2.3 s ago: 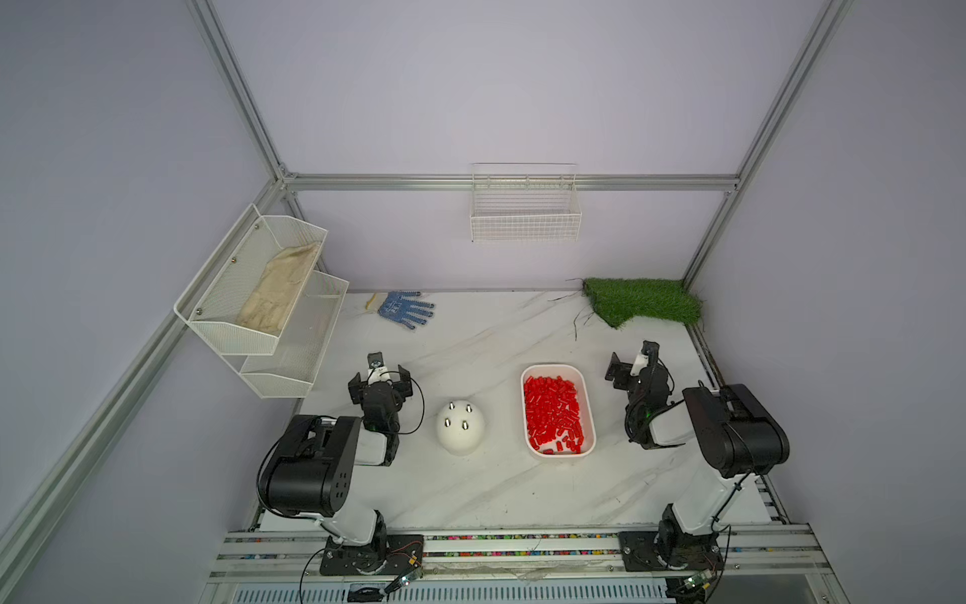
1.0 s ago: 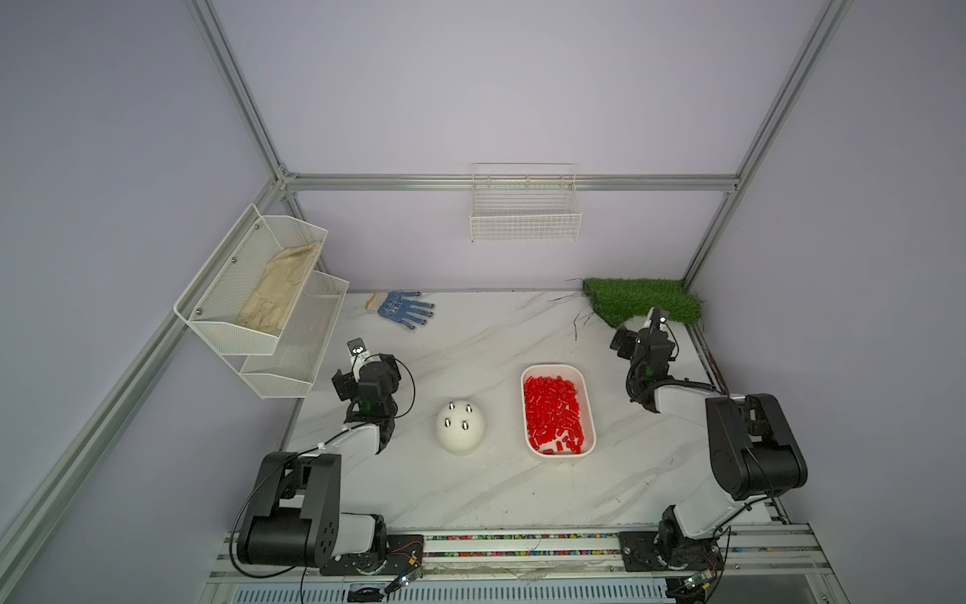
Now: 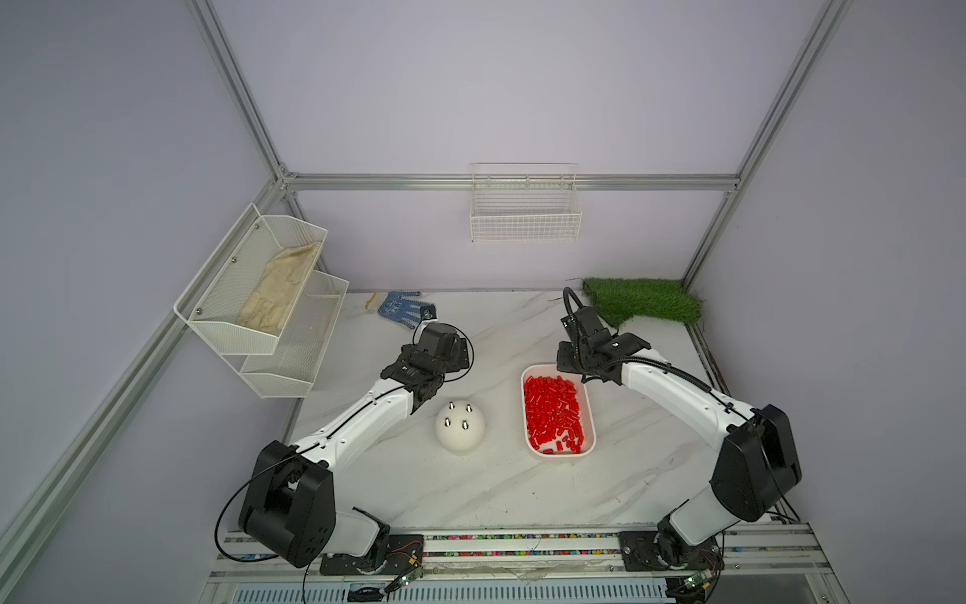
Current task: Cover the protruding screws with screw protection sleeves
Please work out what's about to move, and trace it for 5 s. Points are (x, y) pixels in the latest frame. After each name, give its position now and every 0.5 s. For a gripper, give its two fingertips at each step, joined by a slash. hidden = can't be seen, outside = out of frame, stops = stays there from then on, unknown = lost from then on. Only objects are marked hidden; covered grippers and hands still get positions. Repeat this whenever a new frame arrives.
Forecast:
robot's left gripper: (420, 349)/(459, 345) (424, 348)/(463, 344) (427, 347)/(465, 343) (427, 347)/(466, 343) (427, 347)/(466, 342) (428, 346)/(467, 341) (428, 346)/(467, 341) (429, 346)/(468, 341) (451, 357)/(488, 355) stops
robot's right gripper: (563, 357)/(578, 359) (564, 396)/(570, 397) (561, 399)/(569, 400) (558, 391)/(566, 392) (562, 392)/(569, 394) (562, 393)/(569, 395) (559, 393)/(569, 395) (561, 395)/(567, 396) (559, 390)/(564, 391) (549, 390)/(555, 392) (547, 392)/(555, 393)

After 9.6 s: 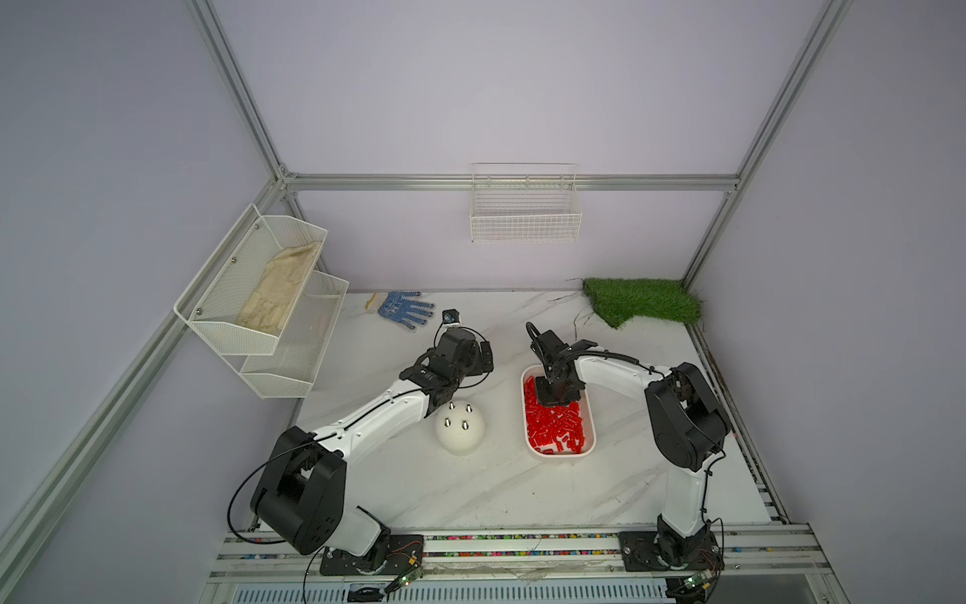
robot's left gripper: (450, 352)/(487, 347) (449, 354)/(486, 350) (442, 351)/(480, 346) (413, 368)/(449, 353) (383, 387)/(417, 365) stops
robot's right gripper: (546, 403)/(552, 403) (545, 404)/(552, 404) (547, 393)/(552, 393) (515, 379)/(520, 378) (472, 383)/(477, 382) (465, 387)/(470, 386) (462, 391)/(467, 391) (463, 398)/(468, 397) (463, 399)/(468, 398) (463, 402)/(469, 401) (465, 408)/(471, 407)

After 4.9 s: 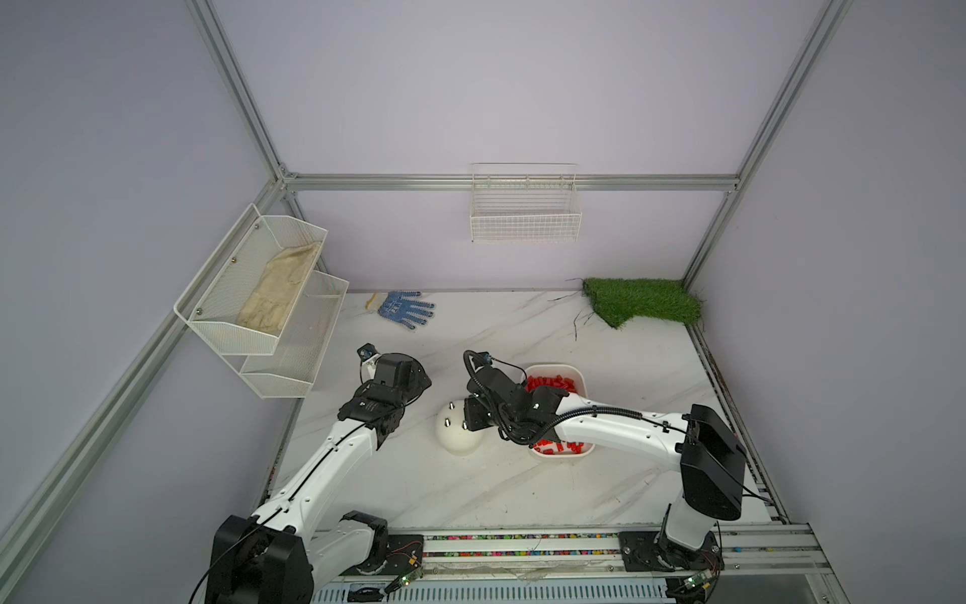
robot's right gripper: (465, 408)/(470, 407) (464, 411)/(472, 409) (467, 407)/(473, 406) (464, 405)/(467, 404) (464, 402)/(468, 401) (515, 355)/(522, 355) (537, 384)/(544, 384) (545, 398)/(552, 399) stops

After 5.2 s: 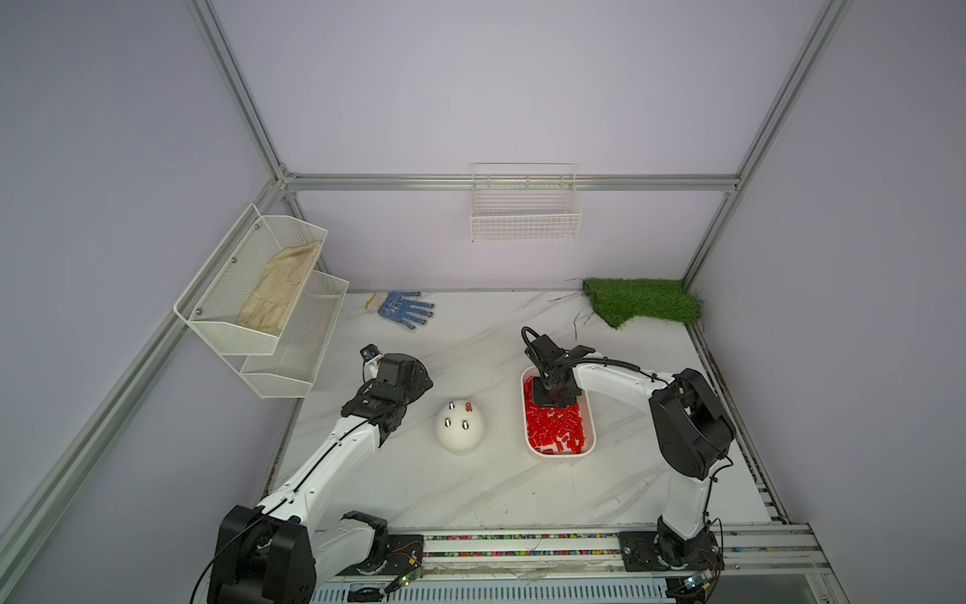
robot's left gripper: (385, 393)/(419, 371) (385, 393)/(419, 371) (385, 393)/(419, 371) (385, 393)/(419, 371) (386, 393)/(419, 371) (379, 391)/(412, 368) (368, 391)/(400, 366) (362, 399)/(395, 373) stops
robot's right gripper: (544, 402)/(551, 402) (544, 406)/(551, 406) (544, 407)/(550, 407) (546, 399)/(551, 400) (533, 374)/(538, 374) (480, 374)/(485, 373) (446, 383)/(450, 382) (438, 394)/(443, 392) (439, 388)/(444, 387) stops

